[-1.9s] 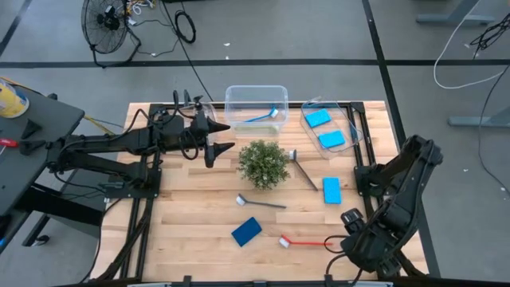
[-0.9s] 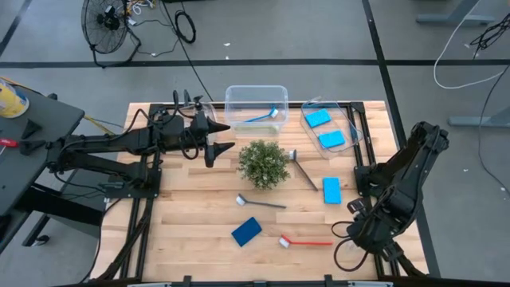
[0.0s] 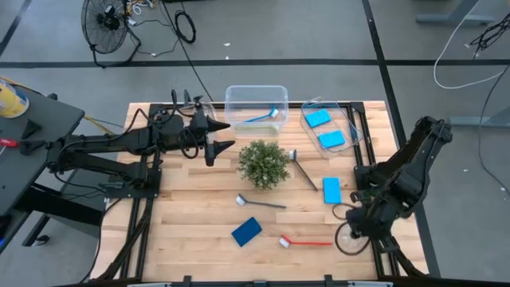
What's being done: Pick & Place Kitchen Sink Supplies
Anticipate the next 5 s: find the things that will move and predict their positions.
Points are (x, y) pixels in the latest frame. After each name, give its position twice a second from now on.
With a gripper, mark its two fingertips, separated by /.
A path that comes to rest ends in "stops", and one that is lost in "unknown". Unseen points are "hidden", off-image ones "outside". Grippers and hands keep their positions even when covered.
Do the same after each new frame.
clear soap dispenser bottle: (351, 236) (326, 227) (298, 213) (268, 186) (249, 149) (243, 135) (243, 129) (245, 120) (249, 111) (244, 111) (238, 113)
robot's left gripper: (230, 126)/(235, 141) (230, 122)/(235, 137) (223, 113)/(230, 128) (223, 113)/(229, 127) (218, 101)/(226, 117) (217, 100)/(225, 115) (224, 100)/(232, 117) (231, 99)/(239, 117) (231, 98)/(239, 116) (235, 97)/(241, 117) (248, 102)/(253, 122)
robot's right gripper: (363, 236)/(361, 231) (342, 218)/(340, 214) (320, 206)/(318, 202) (294, 181)/(293, 176) (279, 145)/(278, 141) (277, 139)/(276, 134) (274, 135)/(274, 130) (275, 118)/(275, 114) (277, 109)/(278, 105) (265, 109)/(266, 104) (260, 111)/(261, 106)

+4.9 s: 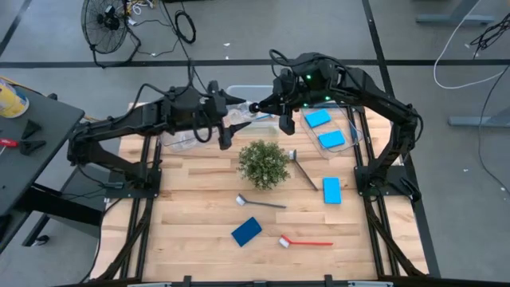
clear soap dispenser bottle: (238, 113) (237, 112) (237, 112) (237, 111) (230, 111) (223, 110) (215, 111) (207, 113) (202, 115) (198, 116) (196, 117)
robot's left gripper: (245, 101)/(250, 122) (254, 101)/(259, 119) (255, 98)/(261, 114) (256, 101)/(259, 110) (251, 101)/(255, 109) (230, 95)/(236, 102) (224, 99)/(231, 104) (212, 100)/(219, 103) (207, 102)/(214, 105) stops
robot's right gripper: (261, 111)/(261, 106) (260, 110)/(260, 105) (259, 109)/(259, 104) (258, 108)/(259, 104) (256, 109)/(258, 94) (260, 107)/(262, 88) (261, 107)/(262, 89) (261, 107)/(262, 89) (259, 104)/(261, 86) stops

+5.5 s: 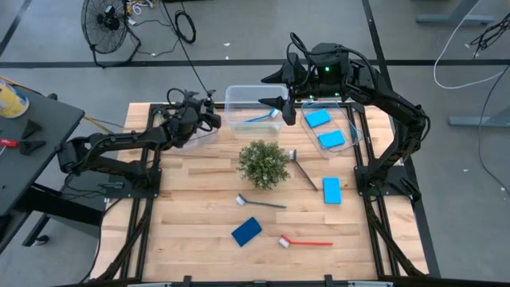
robot's left gripper: (205, 100)/(214, 103) (205, 100)/(216, 104) (207, 100)/(213, 102) (209, 97)/(215, 100) (209, 99)/(215, 102) (210, 99)/(221, 105) (213, 80)/(225, 88) (216, 81)/(216, 81) (215, 85)/(216, 86) (213, 93)/(213, 94) (208, 95)/(208, 95)

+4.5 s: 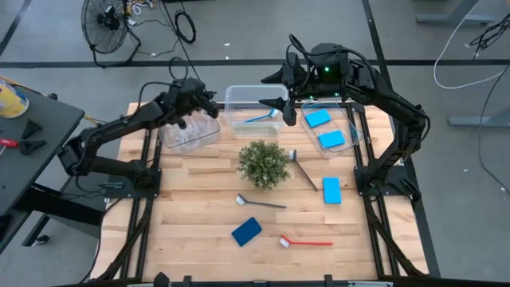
clear soap dispenser bottle: (195, 124) (195, 124) (194, 125) (192, 127) (188, 132) (185, 137) (183, 141) stops
clear plastic bin: (190, 129) (190, 129) (189, 129) (188, 130) (184, 132) (182, 136) stops
clear soap dispenser bottle: (192, 116) (191, 117) (190, 118) (188, 119) (186, 122) (185, 126) (184, 129) (184, 130) (184, 130) hidden hidden
robot's left gripper: (213, 93)/(213, 93) (208, 94)/(208, 94) (212, 90)/(212, 90) (211, 99)/(211, 99) (203, 104)/(203, 104) (199, 115)/(199, 115) (191, 123)/(191, 123) (190, 132)/(190, 132) (197, 125)/(197, 125) (204, 149)/(204, 150) (204, 172)/(204, 172)

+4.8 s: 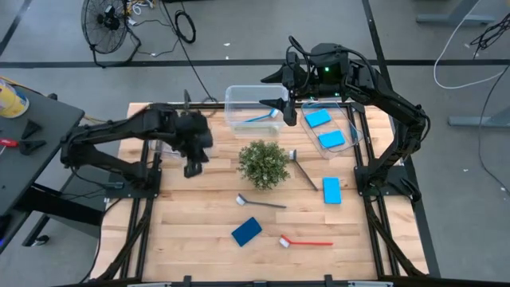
clear soap dispenser bottle: (183, 142) (186, 141) (190, 140) (194, 131) (197, 119) (198, 116) stops
clear plastic bin: (180, 140) (180, 139) (180, 139) (181, 133) (183, 124) (184, 122) stops
clear soap dispenser bottle: (164, 131) (164, 130) (164, 130) (164, 126) (166, 119) (166, 116) stops
clear soap dispenser bottle: hidden hidden (184, 129) (182, 123) (182, 114) (183, 111) stops
robot's left gripper: (207, 161)/(207, 161) (201, 176)/(201, 176) (199, 166)/(199, 166) (198, 153)/(198, 153) (200, 138)/(200, 138) (198, 131)/(198, 131) (198, 131)/(198, 131) (205, 126)/(205, 126) (218, 125)/(219, 126) (227, 134)/(227, 135) (231, 150)/(231, 151)
robot's right gripper: (259, 102)/(261, 82) (259, 102)/(261, 83) (259, 101)/(261, 82) (259, 97)/(262, 78) (258, 96)/(262, 77) (259, 93)/(263, 74) (259, 94)/(263, 74) (259, 95)/(263, 76) (268, 107)/(271, 88) (292, 128)/(292, 111) (304, 149)/(304, 132)

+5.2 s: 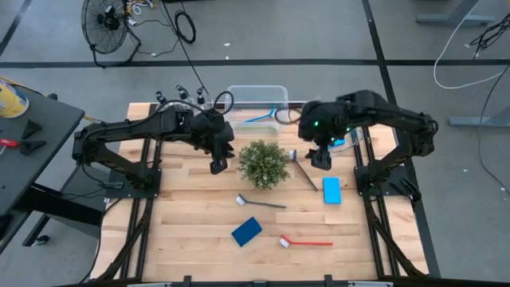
gray dish brush: (302, 169) (302, 169) (302, 169) (302, 169) (303, 169) (302, 171) (300, 173) (304, 164) (304, 148) (291, 114) (279, 90)
robot's left gripper: (233, 150)/(234, 156) (233, 148)/(235, 162) (235, 136)/(238, 150) (236, 119)/(240, 134) (237, 117)/(242, 131) (237, 115)/(242, 130) (237, 115)/(242, 130) (236, 110)/(242, 125) (233, 105)/(239, 120) (228, 91)/(236, 105) (226, 83)/(234, 97)
robot's right gripper: (306, 158)/(307, 142) (308, 173)/(313, 159) (303, 183)/(310, 170) (301, 180)/(310, 169) (302, 184)/(311, 175) (305, 186)/(310, 181) (307, 185)/(307, 185) (310, 183)/(310, 183) (315, 160)/(315, 160) (306, 125)/(306, 125) (290, 98)/(291, 97)

